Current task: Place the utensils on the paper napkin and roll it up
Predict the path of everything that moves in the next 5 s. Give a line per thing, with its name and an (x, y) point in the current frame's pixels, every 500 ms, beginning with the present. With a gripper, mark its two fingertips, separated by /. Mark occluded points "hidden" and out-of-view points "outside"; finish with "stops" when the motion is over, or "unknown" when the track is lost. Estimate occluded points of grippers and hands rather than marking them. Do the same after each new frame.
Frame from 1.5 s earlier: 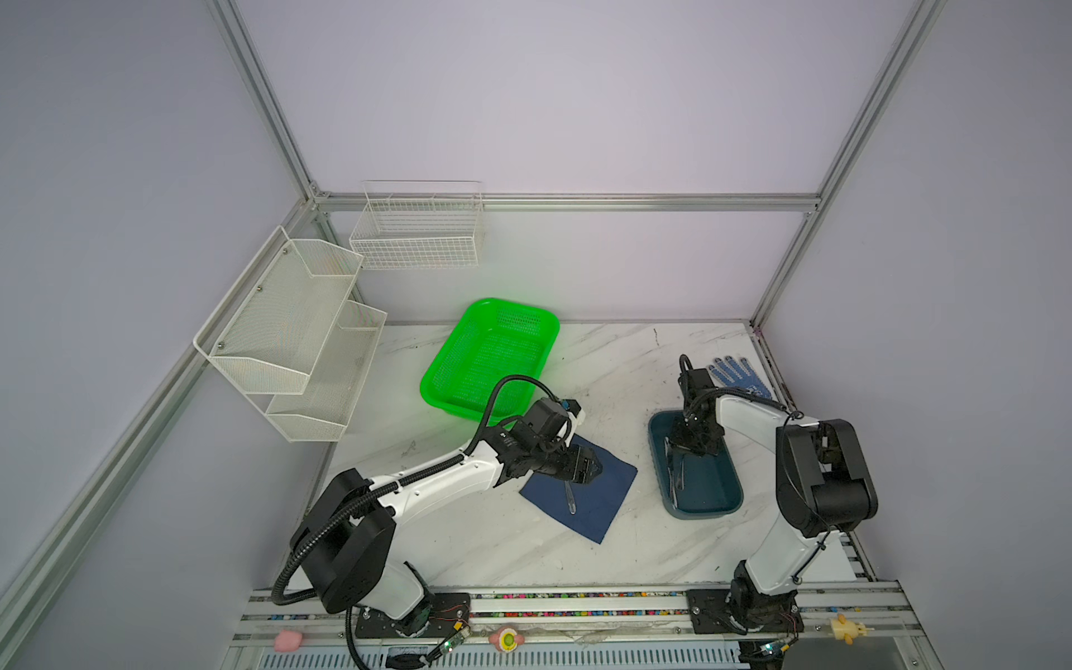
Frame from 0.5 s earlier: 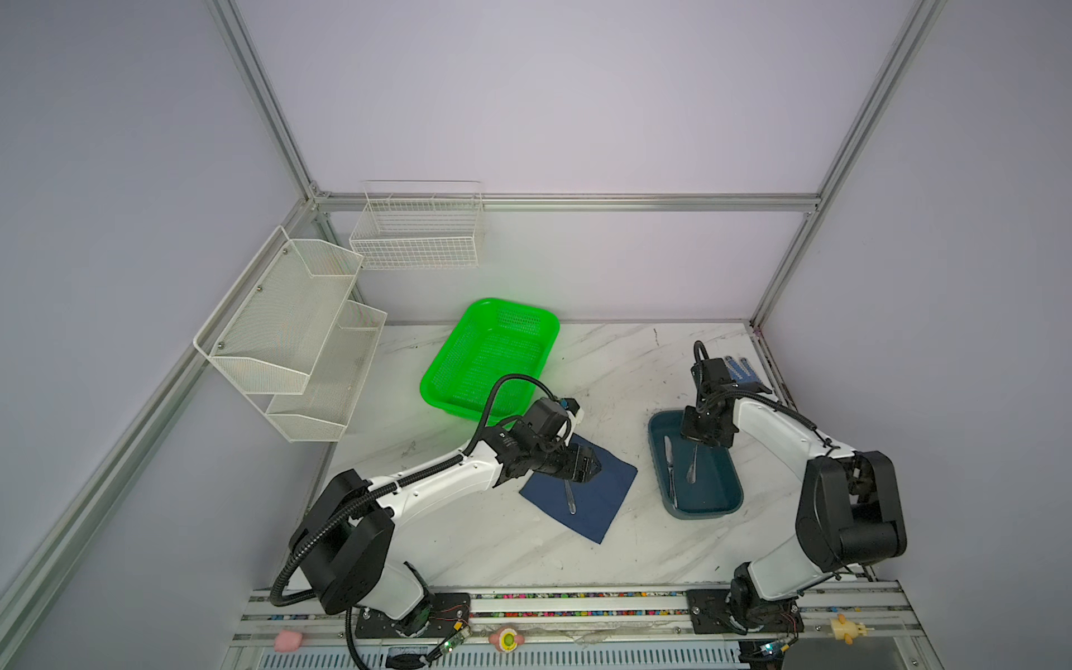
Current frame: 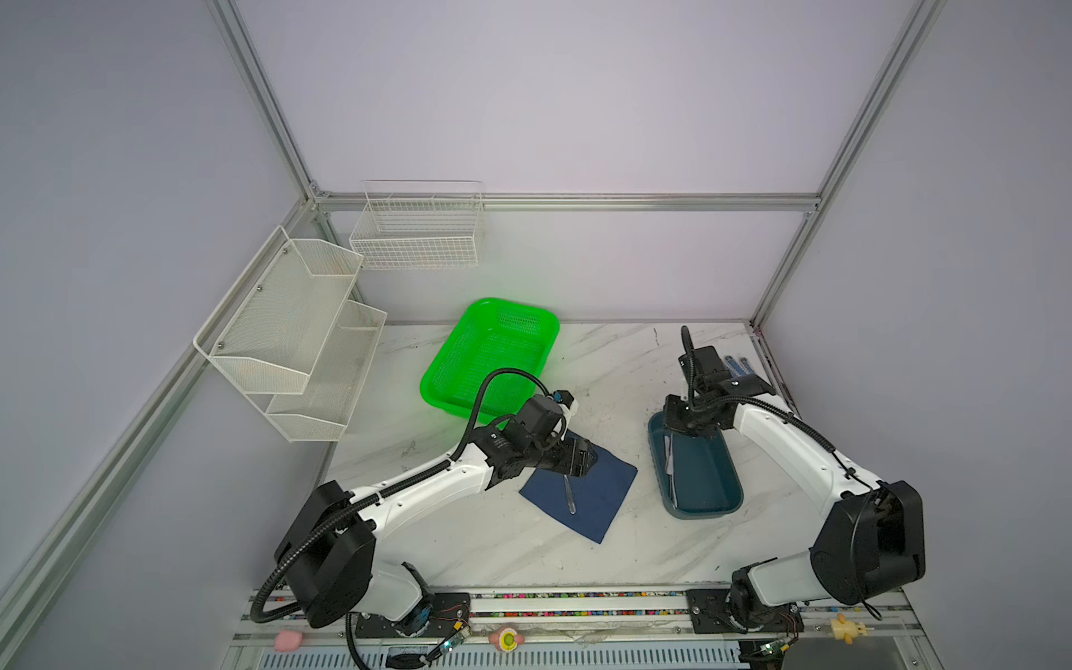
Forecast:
metal spoon: (670, 439) (632, 452) (593, 465) (573, 472) stops
robot's left gripper: (568, 453)/(596, 458) (525, 439)/(556, 438) (509, 439)/(541, 436) (508, 440)/(541, 437) (510, 441)/(543, 438) (531, 446)/(562, 445) (557, 459)/(587, 462) (573, 461)/(601, 465) stops
robot's right gripper: (667, 425)/(670, 425) (590, 461)/(593, 461) (572, 463)/(575, 462) (567, 463)/(573, 463) (567, 464)/(574, 463) (620, 419)/(627, 420) (680, 447)/(688, 452) (675, 460)/(683, 465) (665, 462)/(673, 467) stops

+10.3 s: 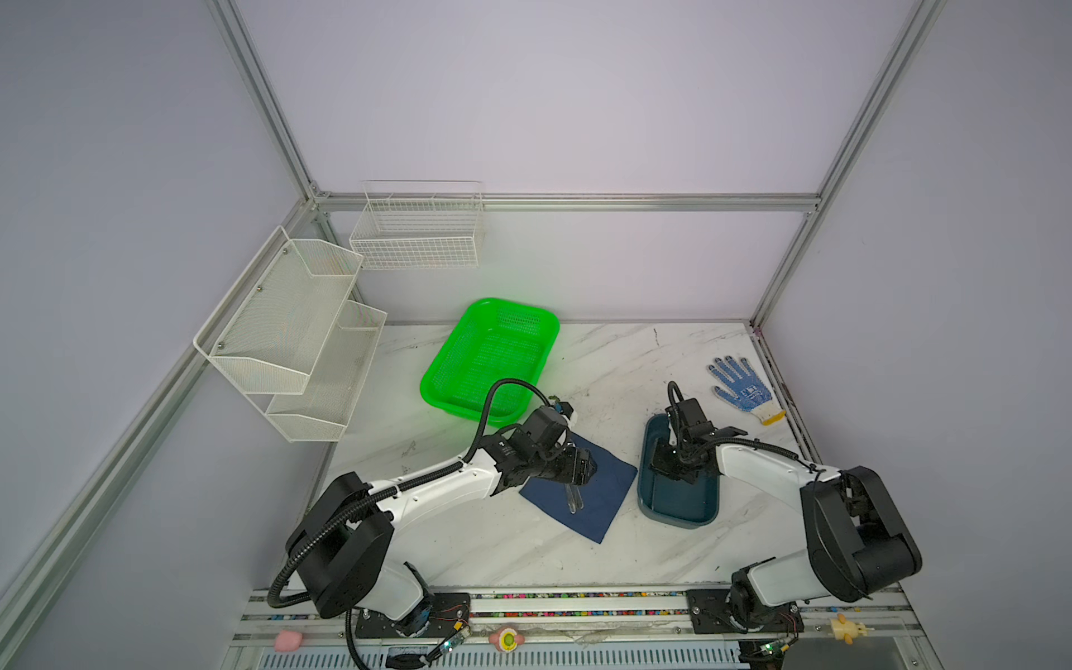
metal knife: (653, 472) (647, 440) (612, 454) (592, 465) (587, 466) stops
teal plastic tray: (678, 471) (678, 471) (678, 471) (678, 471) (678, 471) (678, 471) (678, 471) (678, 471) (686, 472) (709, 469) (712, 469)
robot's left gripper: (567, 464)/(596, 468) (566, 452)/(595, 457) (548, 444)/(578, 445) (537, 447)/(568, 447) (535, 446)/(566, 446) (534, 446)/(566, 446) (534, 447)/(565, 446) (535, 448)/(566, 447) (539, 465)/(568, 465) (539, 487)/(567, 486) (539, 490)/(565, 489)
robot's right gripper: (654, 466)/(656, 467) (651, 420)/(653, 421) (605, 445)/(606, 445) (584, 455)/(586, 455) (579, 453)/(580, 453) (577, 455)/(579, 455) (578, 455)/(582, 455) (589, 440)/(593, 441) (626, 475)/(632, 476) (652, 473)/(660, 476) (593, 535)/(602, 536)

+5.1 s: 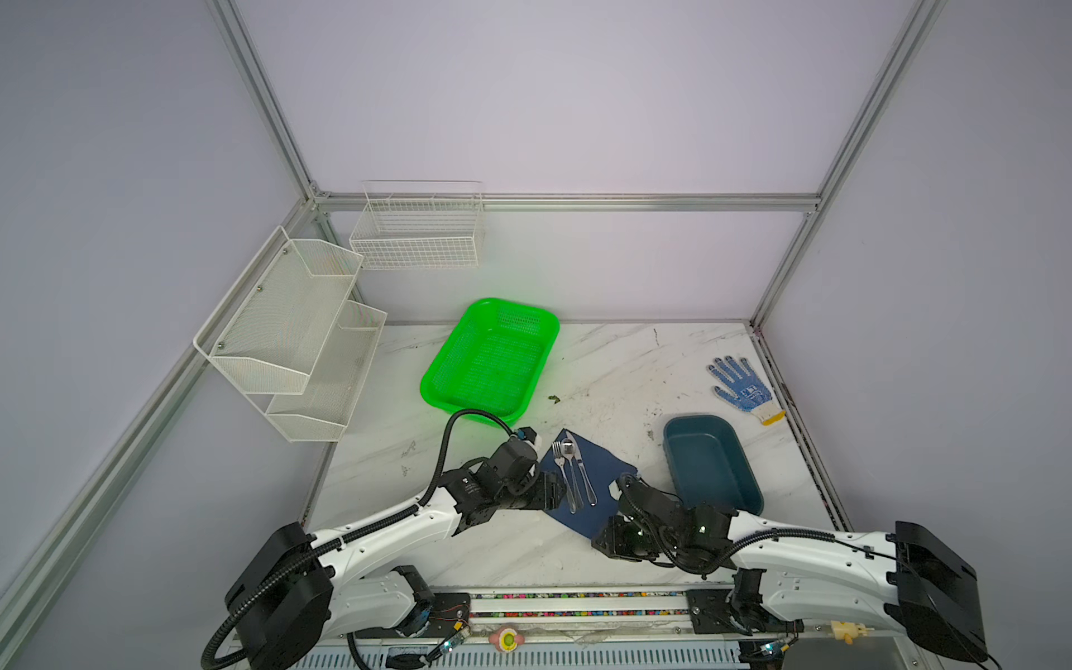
robot's left gripper: (539, 490)/(566, 489) (547, 492)/(574, 492) (540, 495)/(571, 495) (541, 493)/(571, 493) (555, 499)/(575, 500) (555, 499)/(575, 501) (551, 498)/(570, 500) (563, 509)/(573, 510) stops
robot's right gripper: (593, 541)/(602, 543) (597, 544)/(608, 549) (596, 542)/(607, 549) (589, 531)/(600, 539) (587, 525)/(598, 533) (583, 513)/(595, 521) (583, 488)/(594, 497) (582, 488)/(590, 493) (585, 490)/(589, 493) (587, 492)/(592, 495) (605, 492)/(610, 496)

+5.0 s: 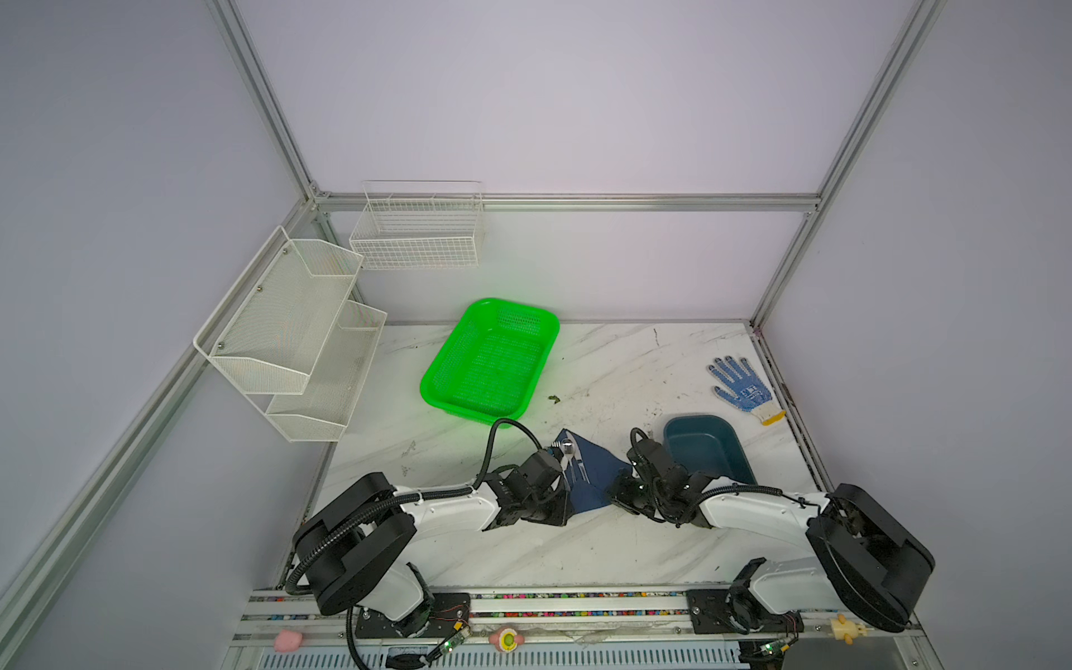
robot's left gripper: (566, 511)/(574, 512) (563, 510)/(570, 511) (561, 494)/(569, 495) (578, 501)/(585, 503) (598, 500)/(604, 502) (600, 503)/(606, 505) (600, 504)/(606, 505) (600, 496)/(607, 497) (591, 483)/(598, 485) (564, 482)/(581, 483) (566, 491)/(580, 492)
robot's right gripper: (605, 492)/(610, 496) (604, 491)/(610, 494) (608, 504)/(615, 507) (608, 505)/(615, 508) (612, 503)/(618, 507) (632, 485)/(640, 489) (672, 472)/(680, 478) (612, 493)/(617, 495) (599, 506)/(602, 508) stops

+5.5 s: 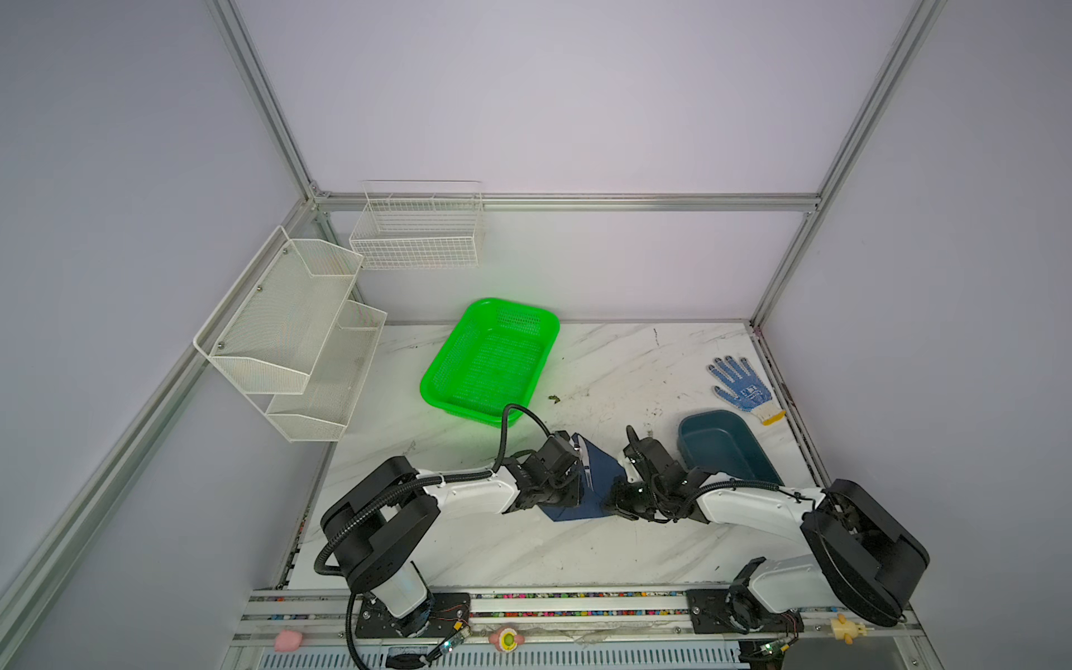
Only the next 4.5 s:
robot's left gripper: (572, 492)/(583, 493) (572, 493)/(584, 493) (579, 488)/(588, 489) (591, 512)/(599, 514) stops
robot's right gripper: (600, 506)/(604, 507) (602, 505)/(605, 506) (603, 500)/(608, 503) (611, 496)/(617, 499) (631, 495)/(641, 502) (620, 495)/(628, 504) (616, 487)/(626, 497) (613, 480)/(622, 488) (618, 483)/(628, 493) (619, 495)/(630, 506)

